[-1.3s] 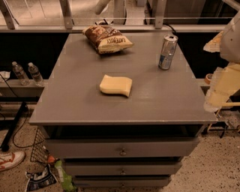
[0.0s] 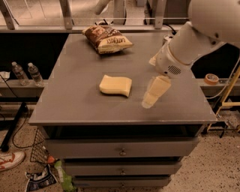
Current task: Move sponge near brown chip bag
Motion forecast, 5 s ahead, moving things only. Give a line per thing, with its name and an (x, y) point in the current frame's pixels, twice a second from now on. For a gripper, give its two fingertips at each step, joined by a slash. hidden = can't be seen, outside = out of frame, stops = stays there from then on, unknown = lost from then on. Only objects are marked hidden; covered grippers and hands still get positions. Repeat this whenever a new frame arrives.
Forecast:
yellow sponge: (116, 85) (116, 85) (116, 85) (113, 84) (114, 76) (115, 73) (116, 69) (117, 65) (119, 62) (120, 61) (120, 60)
robot gripper: (145, 106)/(150, 62) (133, 105)/(138, 67) (121, 103)/(126, 72) (119, 94)/(121, 77) (120, 85)/(122, 71) (119, 81)/(122, 68) (119, 76)/(122, 64) (119, 72)/(122, 60) (121, 69)/(124, 58) (122, 68)/(124, 56) (122, 68)/(124, 54)

